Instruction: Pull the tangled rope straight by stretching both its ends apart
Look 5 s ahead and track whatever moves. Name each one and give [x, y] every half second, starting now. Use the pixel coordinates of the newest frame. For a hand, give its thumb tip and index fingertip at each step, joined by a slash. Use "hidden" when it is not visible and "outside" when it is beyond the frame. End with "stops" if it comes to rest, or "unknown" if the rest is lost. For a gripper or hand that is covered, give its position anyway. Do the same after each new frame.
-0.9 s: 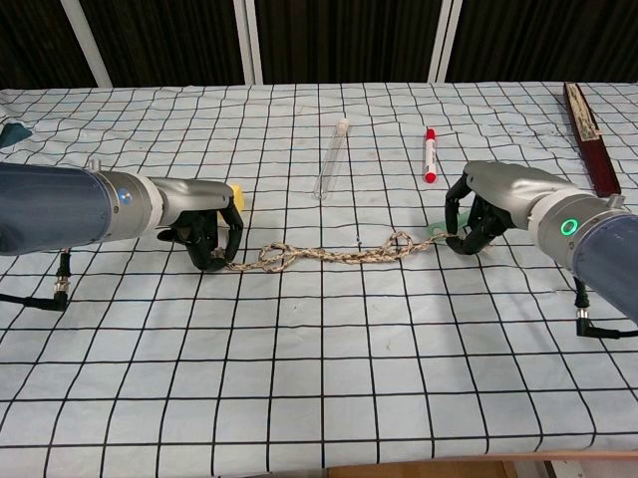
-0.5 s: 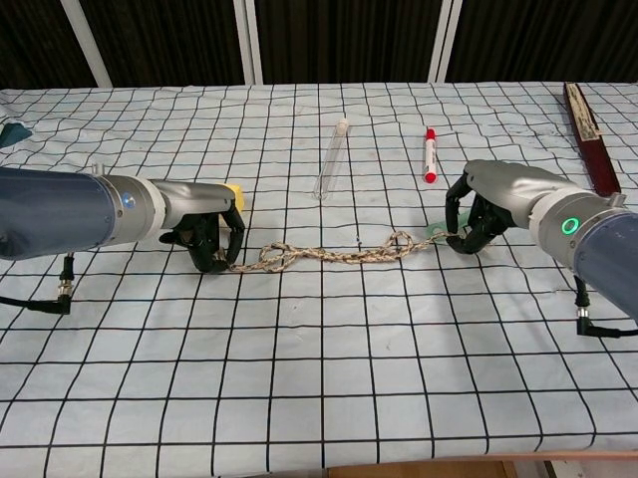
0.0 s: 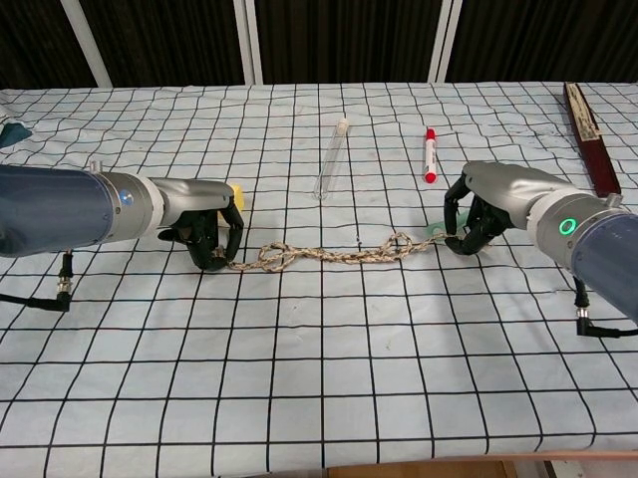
beige braided rope: [334, 255] [339, 244] [336, 202] [337, 165] [346, 187] [359, 210] [363, 210] [359, 210] [359, 216] [357, 222] [356, 223]
yellow cube: [225, 201] [225, 201] [225, 201] [225, 201] [225, 201] [221, 203] [210, 202] [205, 203] stops
left robot hand: [221, 264]/[228, 259] [217, 250]/[224, 245] [174, 203]/[181, 198] [130, 164]/[138, 159] [107, 158]/[114, 152] [91, 161]/[99, 156] [68, 164]/[76, 159] [55, 182]/[62, 176] [50, 201]/[58, 196] [53, 218]/[65, 205] [63, 232]/[89, 193]
right robot hand: [448, 241]/[452, 233] [457, 229]/[460, 221] [506, 202]/[509, 194] [565, 175]/[568, 167] [609, 170]/[613, 162] outside outside outside outside outside [636, 239]/[634, 203]

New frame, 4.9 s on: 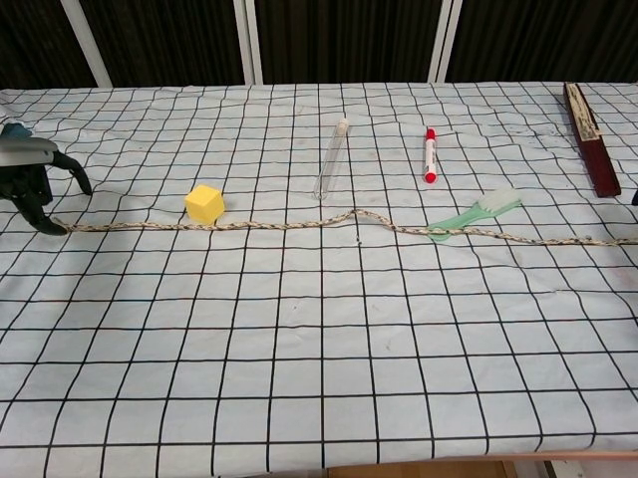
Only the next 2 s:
robot's left hand: [46, 223] [53, 157] outside outside outside

